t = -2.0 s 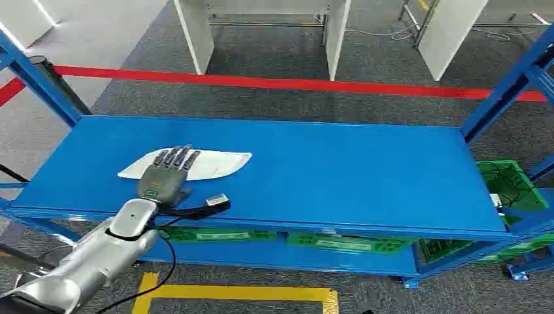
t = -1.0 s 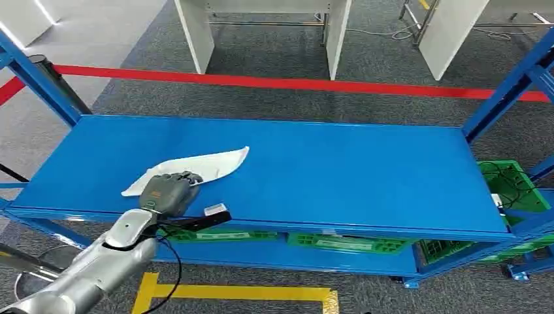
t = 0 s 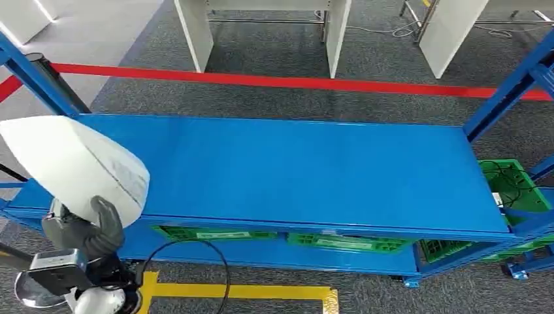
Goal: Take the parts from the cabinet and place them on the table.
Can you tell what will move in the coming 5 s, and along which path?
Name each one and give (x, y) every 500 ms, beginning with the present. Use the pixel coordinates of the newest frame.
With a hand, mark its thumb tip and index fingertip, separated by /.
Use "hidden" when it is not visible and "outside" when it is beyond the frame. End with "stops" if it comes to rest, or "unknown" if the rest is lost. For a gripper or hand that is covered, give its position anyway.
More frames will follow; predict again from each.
white curved plastic cover: (84, 168) (57, 188) (53, 190) (52, 191) (53, 190) stops
left robot hand: (96, 201)/(67, 193) (71, 220)/(39, 213) (64, 223)/(33, 216) (62, 224)/(31, 217) (63, 223)/(32, 217) (63, 224)/(32, 218) (64, 223)/(33, 217) stops

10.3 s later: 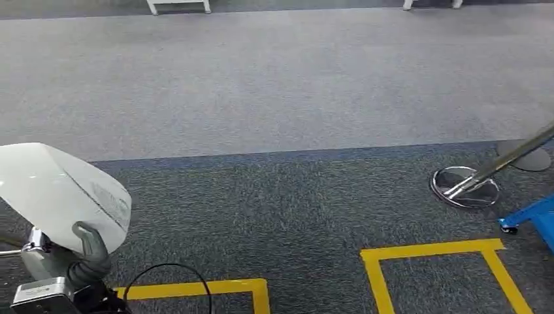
white curved plastic cover: (64, 196) (62, 196) (60, 196) (58, 198) (59, 198) (34, 200) (12, 203) (1, 210) (2, 220) stops
left robot hand: (77, 226)/(46, 219) (76, 226)/(45, 219) (74, 226)/(43, 219) (73, 228)/(42, 221) (74, 227)/(42, 220) (54, 228)/(21, 227) (26, 231)/(5, 233) (1, 238)/(0, 239) (0, 246)/(0, 247) stops

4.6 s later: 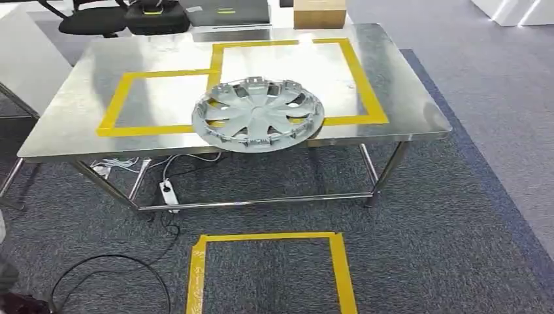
white curved plastic cover: (1, 226) (2, 223) (1, 225) (1, 227) (1, 229) (1, 227) (4, 222) (19, 207) (60, 200) (127, 176) (153, 169)
left robot hand: (0, 250)/(0, 251) (0, 248)/(0, 249) (0, 249)/(0, 250) (0, 250)/(0, 251) (0, 251)/(0, 252) (0, 248)/(0, 249) (5, 243)/(0, 244) (29, 231)/(4, 230) (62, 224)/(37, 216) (121, 199)/(107, 187) (146, 190)/(140, 176)

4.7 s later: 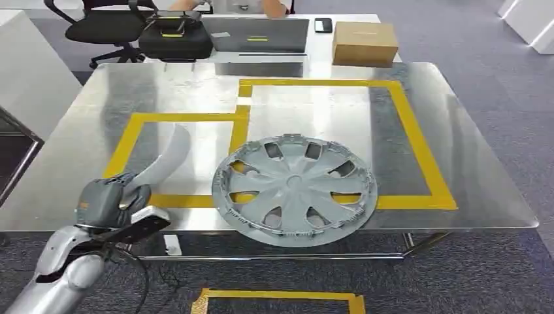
white curved plastic cover: (154, 167) (152, 171) (151, 176) (149, 180) (147, 180) (145, 179) (142, 176) (146, 166) (157, 148) (158, 132) (165, 117)
left robot hand: (145, 189)/(135, 175) (147, 191)/(143, 177) (150, 194)/(151, 179) (153, 196)/(158, 181) (127, 208)/(115, 186) (101, 220)/(72, 191) (72, 236)/(46, 201) (52, 250)/(46, 211) (47, 253)/(42, 213) (46, 254)/(39, 215) (49, 253)/(37, 216)

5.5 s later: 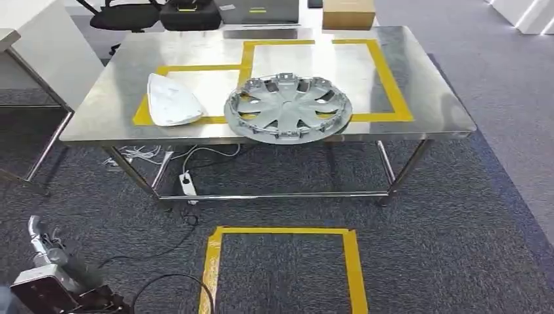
white curved plastic cover: (171, 101) (191, 86) (183, 76) (202, 61) (194, 55) (210, 43) (198, 42) (184, 37) (148, 40) (106, 46) (69, 52)

